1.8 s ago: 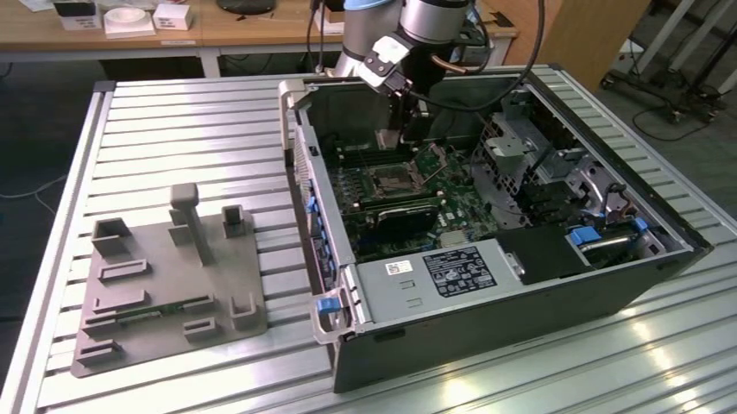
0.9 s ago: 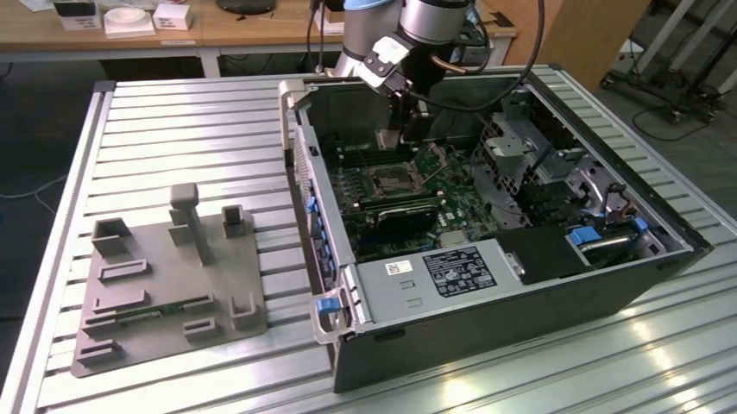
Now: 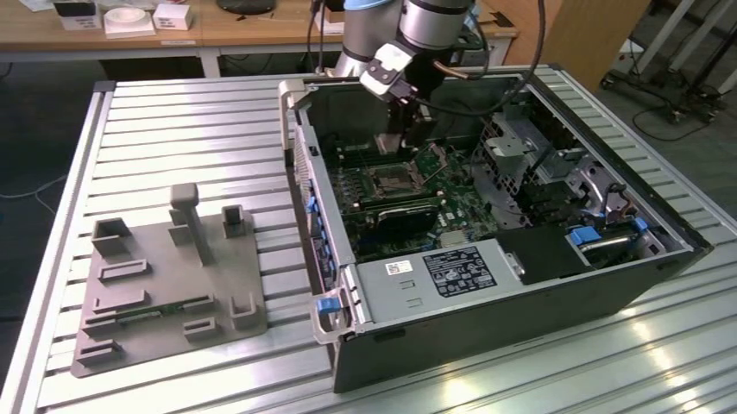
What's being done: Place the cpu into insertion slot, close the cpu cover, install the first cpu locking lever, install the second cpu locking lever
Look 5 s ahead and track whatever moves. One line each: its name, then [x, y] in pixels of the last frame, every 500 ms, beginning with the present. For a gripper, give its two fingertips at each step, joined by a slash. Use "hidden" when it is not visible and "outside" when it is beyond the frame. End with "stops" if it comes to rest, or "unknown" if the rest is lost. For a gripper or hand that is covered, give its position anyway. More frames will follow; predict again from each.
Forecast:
square silver CPU: [390, 143] [390, 145] [391, 147] [391, 150] [391, 152] [391, 154] [391, 154] [391, 155] [391, 156] [392, 159] [392, 162]
gripper: [402, 159]/[394, 140] [403, 160]/[394, 141] [403, 162]/[394, 144] [405, 164]/[396, 146] [405, 167]/[396, 149] [404, 169]/[395, 151] [404, 169]/[395, 151] [404, 169]/[395, 151] [404, 171]/[395, 153] stops

